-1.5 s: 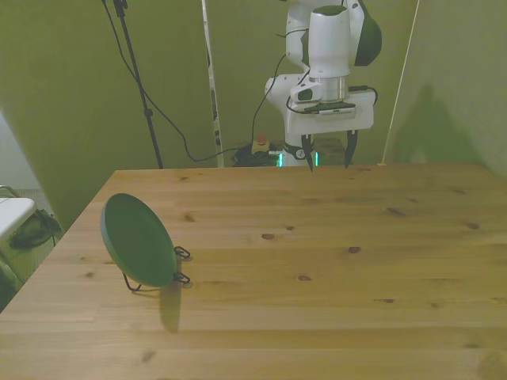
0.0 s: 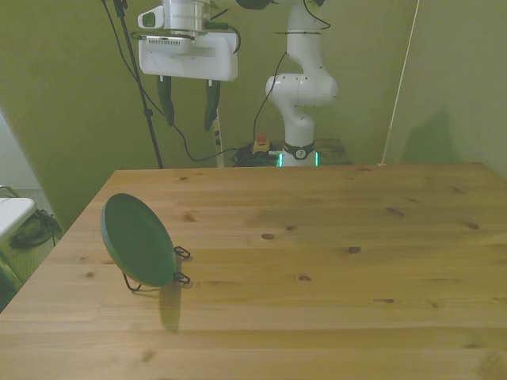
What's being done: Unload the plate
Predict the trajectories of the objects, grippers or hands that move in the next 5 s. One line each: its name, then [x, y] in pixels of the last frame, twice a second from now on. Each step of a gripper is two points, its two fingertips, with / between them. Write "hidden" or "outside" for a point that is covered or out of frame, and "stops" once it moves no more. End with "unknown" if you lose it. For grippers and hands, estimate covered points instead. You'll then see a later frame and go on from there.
green plate: [139, 240] [139, 240] [139, 240] [139, 240] [139, 240] [139, 240] [137, 241] [134, 242] [184, 222] [234, 202] [260, 217]
gripper: [171, 122]/[205, 127] [133, 131]/[165, 140] [104, 151]/[142, 163] [84, 174]/[123, 188] [80, 194]/[120, 210] [79, 200]/[118, 217] [89, 205]/[114, 216] [100, 211]/[106, 213] [97, 204]/[97, 204] [166, 154]/[166, 154] [240, 233]/[240, 233]

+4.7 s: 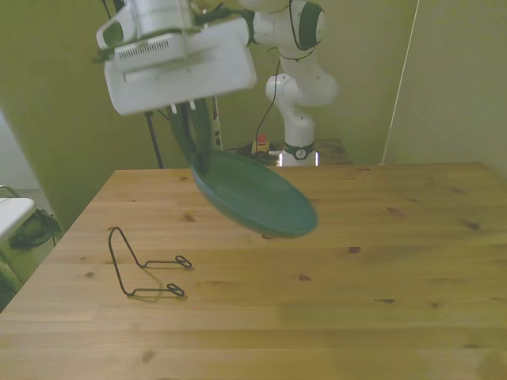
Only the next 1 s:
green plate: [254, 194] [264, 233] [273, 272]
gripper: [209, 178]/[209, 178] [242, 257]/[242, 257] [233, 279]/[233, 279]

